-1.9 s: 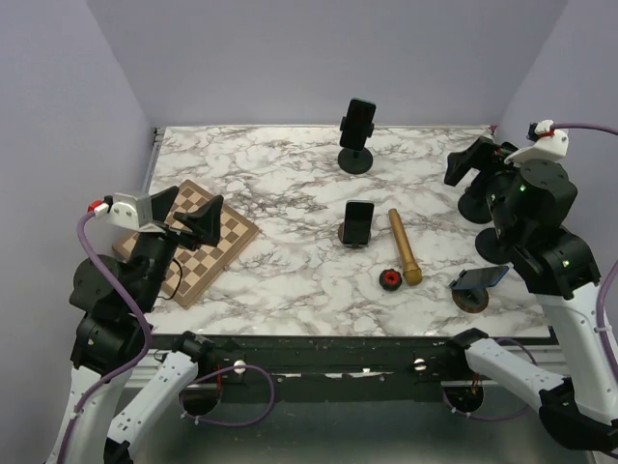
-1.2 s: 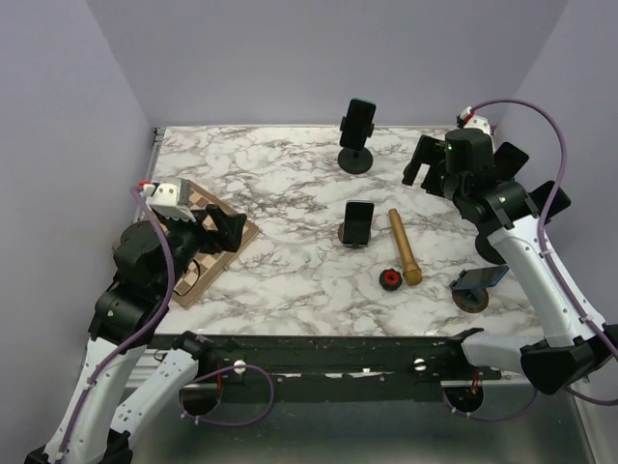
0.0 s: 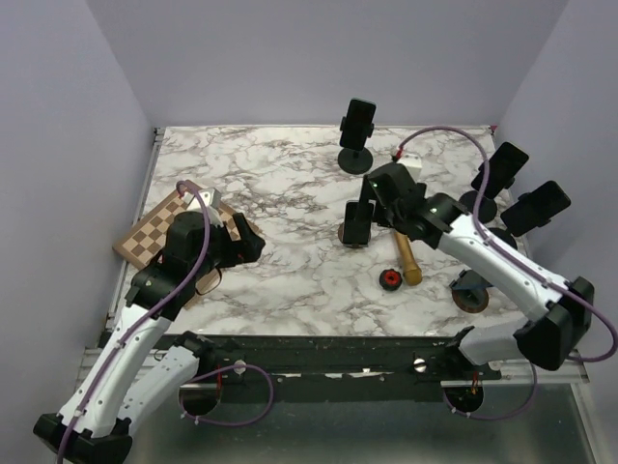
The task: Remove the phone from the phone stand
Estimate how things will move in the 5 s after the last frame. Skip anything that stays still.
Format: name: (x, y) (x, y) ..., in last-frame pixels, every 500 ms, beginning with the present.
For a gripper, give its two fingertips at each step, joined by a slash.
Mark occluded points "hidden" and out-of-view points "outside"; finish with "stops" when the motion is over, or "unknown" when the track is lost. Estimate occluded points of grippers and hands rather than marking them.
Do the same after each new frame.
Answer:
black phone with light edge: (358, 223) (358, 223) hidden hidden hidden hidden hidden hidden hidden (328, 248) (295, 207)
robot's left gripper: (233, 244)/(263, 241) (304, 237)/(335, 238) (341, 221)/(373, 224) (344, 221)/(376, 225) (345, 216)/(377, 219) (343, 216)/(374, 220) (340, 218)/(369, 222) (344, 218)/(369, 223) (344, 218)/(369, 223) (318, 233)/(345, 239) (280, 199)/(304, 199)
robot's right gripper: (362, 209)/(396, 214) (417, 195)/(451, 206) (434, 202)/(468, 212) (440, 205)/(475, 212) (439, 207)/(474, 213) (439, 208)/(475, 213) (436, 209)/(472, 214) (432, 211)/(467, 215) (431, 213)/(466, 217) (439, 214)/(473, 218) (421, 209)/(457, 214)

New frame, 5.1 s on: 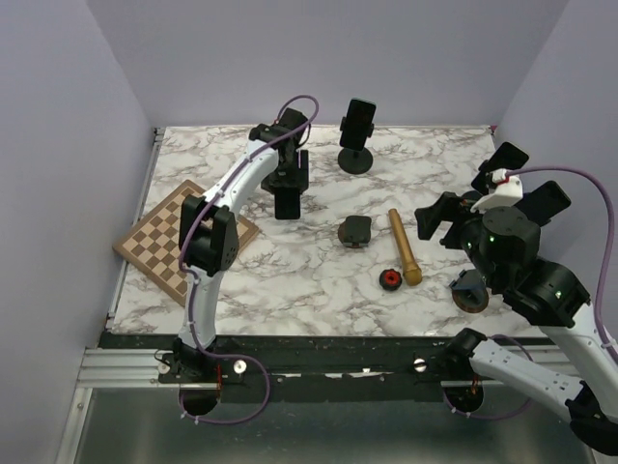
black phone with light edge: (288, 198) (257, 186) (258, 189) (257, 191) (257, 193) (257, 195) (258, 196) (258, 196) hidden hidden hidden
robot's left gripper: (275, 192)/(299, 192) (246, 182)/(269, 181) (245, 187)/(268, 186) (244, 189)/(266, 189) (245, 190)/(267, 189) (242, 187)/(270, 186) (254, 174)/(286, 171) (259, 195)/(290, 197) stops
robot's right gripper: (420, 209)/(456, 213) (411, 206)/(448, 211) (407, 206)/(444, 210) (407, 205)/(444, 210) (408, 203)/(445, 209) (408, 202)/(444, 209) (380, 201)/(416, 206) (339, 151)/(372, 163) (342, 116)/(372, 128) (343, 115)/(373, 123) (345, 114)/(375, 122)

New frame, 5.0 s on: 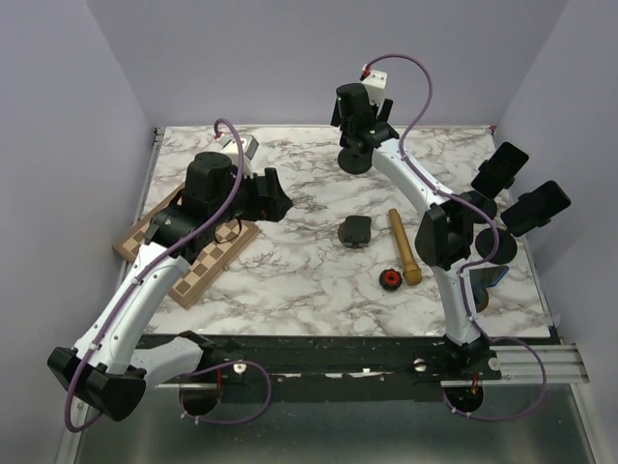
black phone with dark teal edge: (357, 124) (357, 124) (359, 127) (373, 147) (376, 156) (371, 160) (368, 163) stops
black clamp phone stand with round base: (355, 145) (355, 145) (357, 148) (369, 169) (371, 177) (365, 180) (361, 182) stops
robot's left gripper: (259, 197)/(291, 202) (261, 198)/(292, 202) (269, 203)/(298, 207) (294, 205)/(316, 210) (312, 195)/(330, 198) (337, 179)/(353, 186) (353, 165)/(362, 169) (341, 162)/(355, 168) (348, 163)/(359, 168) stops
robot's right gripper: (345, 114)/(375, 122) (348, 111)/(375, 118) (349, 117)/(373, 120) (361, 142)/(387, 142) (364, 150)/(389, 148) (358, 152)/(383, 150) (356, 155)/(380, 153) stops

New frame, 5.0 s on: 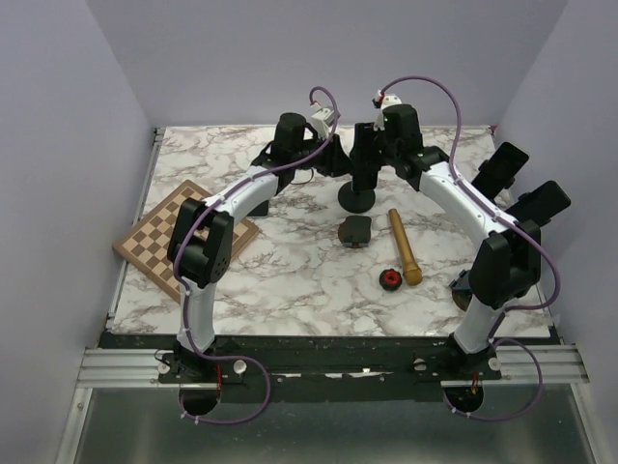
robot's left gripper: (351, 164)/(356, 167) (353, 168)/(358, 170) (353, 169)/(357, 172) (354, 171)/(359, 173) (353, 171)/(357, 173) (340, 168)/(351, 170) (331, 165)/(349, 170) (350, 164)/(359, 168) stops

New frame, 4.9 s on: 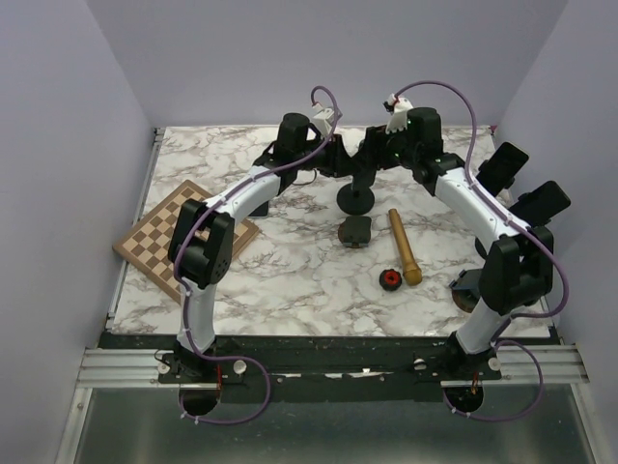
black phone with dark teal edge: (365, 166) (365, 168) (364, 169) (350, 171) (333, 174) (316, 177) (301, 190) (291, 199) (288, 201) stops
robot's left gripper: (353, 166)/(357, 167) (351, 167)/(355, 168) (349, 169)/(353, 171) (349, 181)/(349, 181) (339, 175)/(339, 175) (255, 146)/(273, 146) (218, 157)/(246, 158) (216, 157)/(243, 158) stops
robot's right gripper: (357, 157)/(378, 152) (351, 159)/(368, 150) (355, 163)/(370, 154) (347, 172)/(359, 165) (350, 158)/(368, 155) (304, 166)/(326, 166) (278, 181)/(301, 183) (280, 186)/(303, 189) (277, 193)/(299, 196) (275, 190)/(296, 194) (273, 188)/(294, 192)

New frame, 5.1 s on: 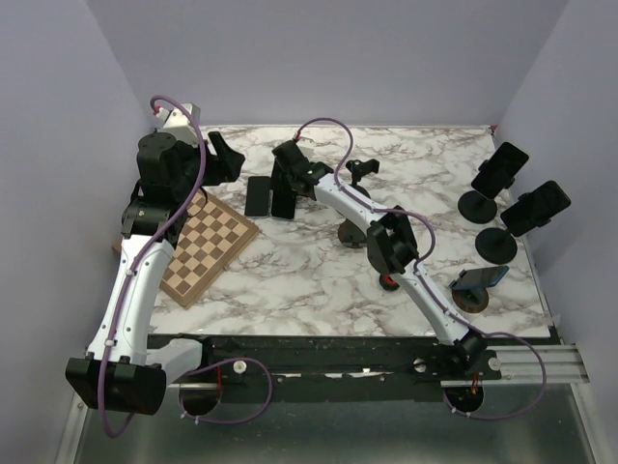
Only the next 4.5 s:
black clamp phone stand with round base: (355, 187) (355, 187) (355, 187) (355, 187) (355, 187) (355, 187) (355, 187) (379, 171) (404, 154) (401, 156)
robot's left gripper: (218, 156)/(242, 155) (218, 156)/(242, 155) (219, 156)/(243, 155) (222, 157)/(248, 156) (233, 159)/(259, 159) (238, 160)/(265, 162) stops
robot's right gripper: (273, 187)/(294, 192) (271, 186)/(295, 191) (272, 188)/(297, 189) (289, 145)/(322, 141) (350, 176)/(380, 172) (352, 168)/(381, 161) (350, 173)/(375, 165) (377, 152)/(403, 154) (393, 131)/(420, 141) (402, 124)/(433, 136)

